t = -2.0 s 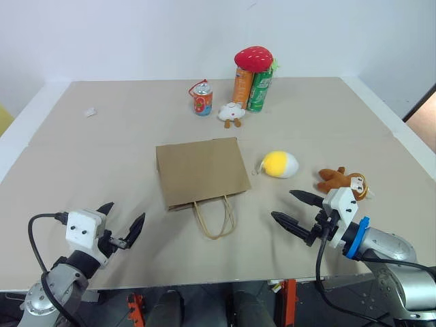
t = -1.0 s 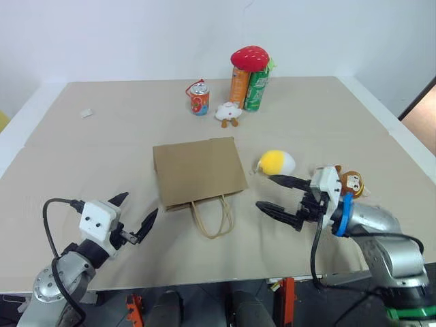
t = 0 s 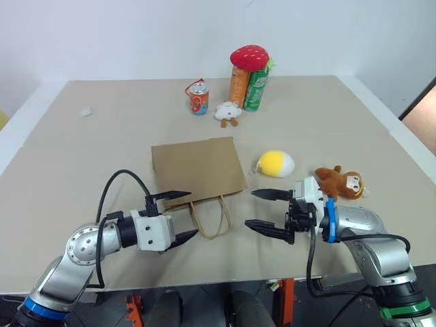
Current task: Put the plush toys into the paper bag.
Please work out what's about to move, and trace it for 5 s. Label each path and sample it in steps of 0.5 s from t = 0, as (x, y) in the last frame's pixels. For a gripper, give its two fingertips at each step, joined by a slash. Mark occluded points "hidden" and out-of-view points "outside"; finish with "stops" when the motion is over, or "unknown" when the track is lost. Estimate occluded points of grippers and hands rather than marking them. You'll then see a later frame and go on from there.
brown paper bag: (198, 173) (198, 173) (198, 173) (196, 173) (195, 172) (194, 171) (195, 168) (197, 167) (199, 166) (201, 165) (202, 160)
brown monkey plush toy: (339, 183) (339, 183) (339, 183) (336, 181) (335, 181) (334, 181) stops
left gripper: (191, 193)/(199, 230) (206, 207)/(207, 216) (202, 192)/(204, 200) (199, 195)/(201, 213) (209, 203)/(208, 222) (211, 196)/(209, 200) (213, 166)/(212, 170) (212, 150)/(213, 153) (212, 133)/(213, 137) (213, 119)/(215, 123) (213, 95)/(215, 99)
right gripper: (251, 193)/(245, 223) (254, 193)/(246, 223) (254, 191)/(245, 221) (255, 192)/(246, 222) (255, 194)/(247, 224) (255, 196)/(247, 226) (236, 187)/(228, 205) (220, 188)/(218, 192) (214, 185)/(212, 189) (209, 183)/(207, 186) (210, 182)/(208, 185)

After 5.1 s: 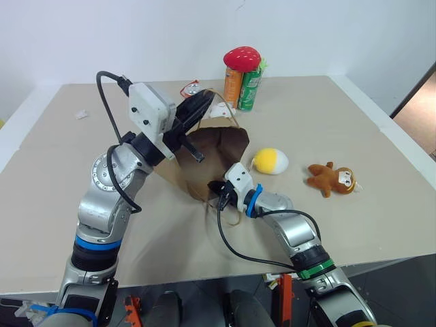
yellow and white plush toy: (270, 161) (270, 161) (272, 161) (272, 161) (270, 160) (268, 159) (240, 177) (212, 170) (205, 168) (201, 164) (203, 164)
brown monkey plush toy: (332, 179) (332, 179) (334, 179) (334, 179) (332, 178) (331, 177) (328, 177) (330, 176) (328, 176) (326, 175) (320, 179)
left gripper: (213, 91)/(215, 94) (203, 82)/(206, 85) (206, 116)/(208, 119) (206, 131)/(208, 134) (207, 135)/(208, 139) (206, 135)/(207, 139) (206, 135)/(208, 139) (209, 134)/(211, 138) (211, 135)/(213, 138) stops
right gripper: (210, 182)/(208, 185) (210, 182)/(208, 185) (228, 176)/(223, 183) (249, 169)/(241, 180) (274, 156)/(261, 168) (272, 152)/(261, 161) (246, 167)/(235, 177) (223, 157)/(212, 173) (253, 157)/(237, 176) (334, 167)/(320, 164) (322, 170)/(314, 175)

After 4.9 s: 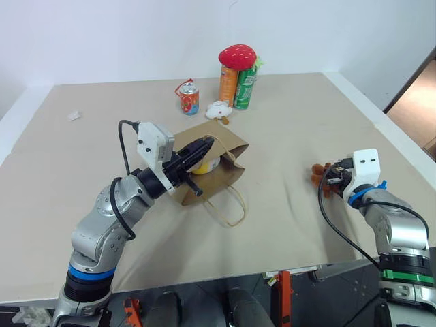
brown paper bag: (200, 161) (198, 161) (198, 161) (196, 159) (198, 162) (198, 162) (198, 162) (207, 157) (237, 166) (228, 167) (228, 167)
yellow and white plush toy: (204, 164) (201, 164) (200, 163) hidden hidden hidden hidden hidden (244, 161) (233, 163) (233, 163)
brown monkey plush toy: (331, 178) (277, 180) (217, 183) (206, 174) (210, 179) (210, 180) (210, 180) (219, 168) (236, 166) (228, 173) (228, 173)
left gripper: (213, 137)/(214, 140) (213, 137)/(214, 140) (213, 136)/(215, 140) (212, 136)/(213, 139) (213, 136)/(214, 140) (213, 137)/(214, 141) (213, 138)/(214, 141) (213, 136)/(214, 140) (207, 127)/(208, 130) (206, 133)/(210, 136) (201, 132)/(218, 148)
right gripper: (334, 172)/(325, 176) (277, 165)/(268, 171) (219, 168)/(211, 174) (208, 159)/(202, 164) (223, 157)/(210, 177) (238, 190)/(225, 208) (235, 198)/(230, 202) (249, 170)/(245, 174) (274, 141)/(270, 146) (265, 145)/(261, 153) (296, 120)/(282, 132)

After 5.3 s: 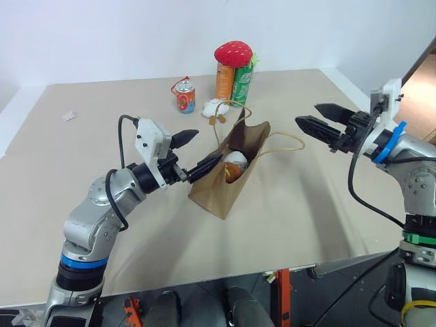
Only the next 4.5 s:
brown paper bag: (228, 167) (227, 167) (226, 167) (226, 167) (226, 166) (227, 165) (229, 166) (225, 170) (224, 201) (221, 204)
left gripper: (199, 131)/(223, 155) (199, 147)/(221, 175) (197, 162)/(218, 192) (199, 164)/(219, 195) (202, 158)/(223, 186) (207, 159)/(219, 174) (208, 162)/(209, 165) (197, 165)/(198, 168) (189, 185)/(190, 189) (175, 165)/(182, 193)
right gripper: (314, 106)/(295, 119) (289, 139)/(276, 147) (248, 164)/(243, 169) (228, 175)/(226, 179) (225, 177)/(223, 182) (224, 178)/(221, 183) (234, 172)/(231, 182) (275, 162)/(270, 196) (285, 153)/(281, 187) (286, 144)/(282, 178)

